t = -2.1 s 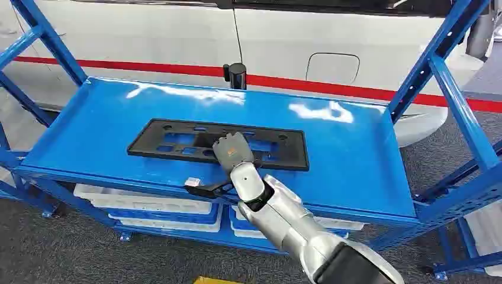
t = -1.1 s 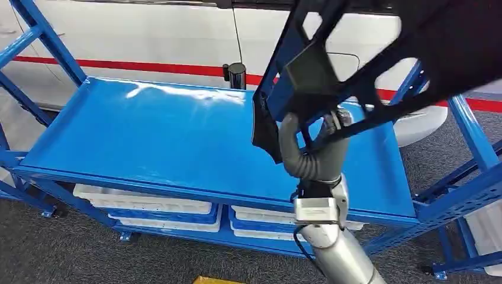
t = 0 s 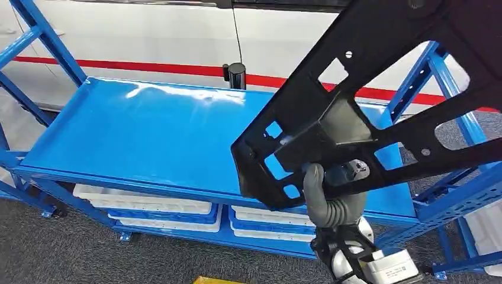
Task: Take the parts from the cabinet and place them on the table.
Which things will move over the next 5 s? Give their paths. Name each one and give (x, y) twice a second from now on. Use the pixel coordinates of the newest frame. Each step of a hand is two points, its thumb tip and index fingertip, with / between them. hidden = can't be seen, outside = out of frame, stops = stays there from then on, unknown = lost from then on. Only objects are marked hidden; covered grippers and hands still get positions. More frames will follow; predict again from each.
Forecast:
black plastic license plate bracket: (375, 100) (378, 105) (380, 110) (382, 109) (385, 106) (385, 106) (384, 107) (379, 111) (375, 115) (380, 121) (379, 116)
right robot hand: (315, 166)/(338, 169) (320, 170)/(343, 175) (326, 174)/(347, 180) (329, 172)/(351, 178) (332, 168)/(354, 174) (333, 167)/(354, 175) (332, 169)/(354, 177) (327, 175)/(349, 181) (324, 179)/(347, 184) (330, 190)/(353, 196) (330, 186)/(353, 192)

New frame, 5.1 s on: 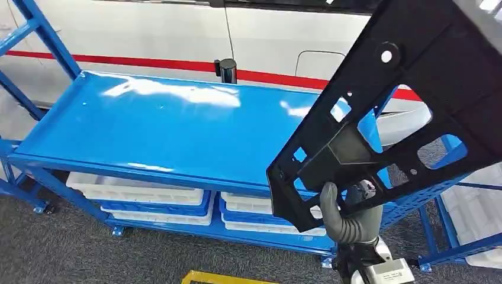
black plastic license plate bracket: (378, 115) (377, 110) (376, 106) (375, 106) (376, 108) (374, 108) (374, 107) (373, 107) (369, 114) (373, 124) (376, 134)
right robot hand: (329, 184)/(352, 190) (328, 179)/(350, 185) (326, 174)/(349, 180) (325, 175)/(348, 180) (325, 177)/(348, 182) (324, 176)/(347, 182) (323, 175)/(346, 181) (324, 174)/(347, 180) (320, 181)/(344, 185) (327, 190)/(351, 195) (333, 200)/(358, 204)

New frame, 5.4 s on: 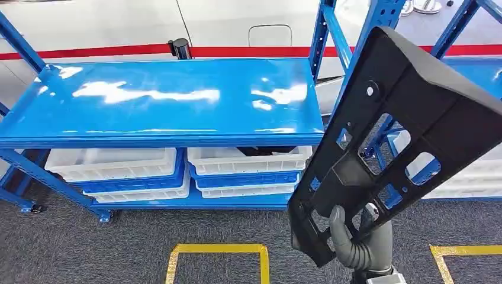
black plastic license plate bracket: (380, 143) (380, 128) (377, 129) (377, 132) (366, 132) (371, 121) (379, 119) (382, 121) (384, 124) (381, 126) (379, 127)
right robot hand: (338, 207)/(364, 212) (336, 195)/(361, 199) (331, 193)/(354, 198) (329, 195)/(352, 200) (324, 193)/(347, 197) (325, 184)/(347, 188) (331, 181)/(353, 186) (333, 181)/(354, 187) (334, 185)/(355, 192) (332, 187)/(354, 194) (330, 189)/(353, 195)

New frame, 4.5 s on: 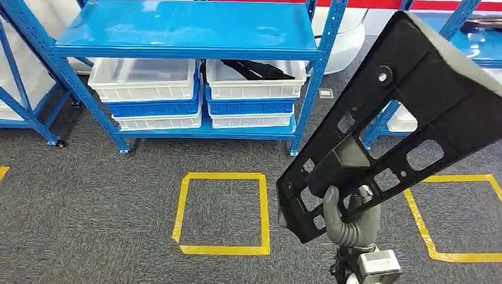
black plastic license plate bracket: (381, 126) (379, 127) (376, 129) (377, 131) (375, 132) (376, 132) (371, 132) (364, 134) (357, 137) (353, 139) (352, 137)
right robot hand: (332, 187)/(354, 194) (330, 189)/(353, 195) (329, 190)/(351, 196) (330, 192)/(353, 198) (328, 192)/(351, 198) (330, 194)/(352, 199) (326, 194)/(349, 199) (322, 196)/(346, 200) (317, 199)/(343, 201) stops

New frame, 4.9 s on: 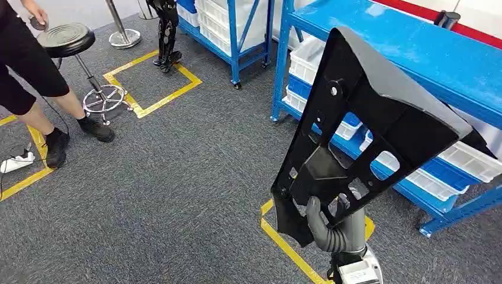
black plastic license plate bracket: (351, 136) (352, 140) (350, 141) (352, 142) (354, 142) (357, 143) (359, 142) (362, 142) (368, 139) stops
right robot hand: (314, 198)/(340, 200) (314, 202)/(340, 203) (313, 203)/(340, 204) (314, 203)/(341, 204) (315, 203)/(341, 205) (316, 203)/(342, 205) (318, 203)/(344, 204) (320, 202)/(345, 204) (323, 199)/(347, 201) stops
human hand: (42, 22)/(46, 20) (91, 8)/(95, 8) (125, 7)/(129, 9) outside outside outside outside outside outside outside outside

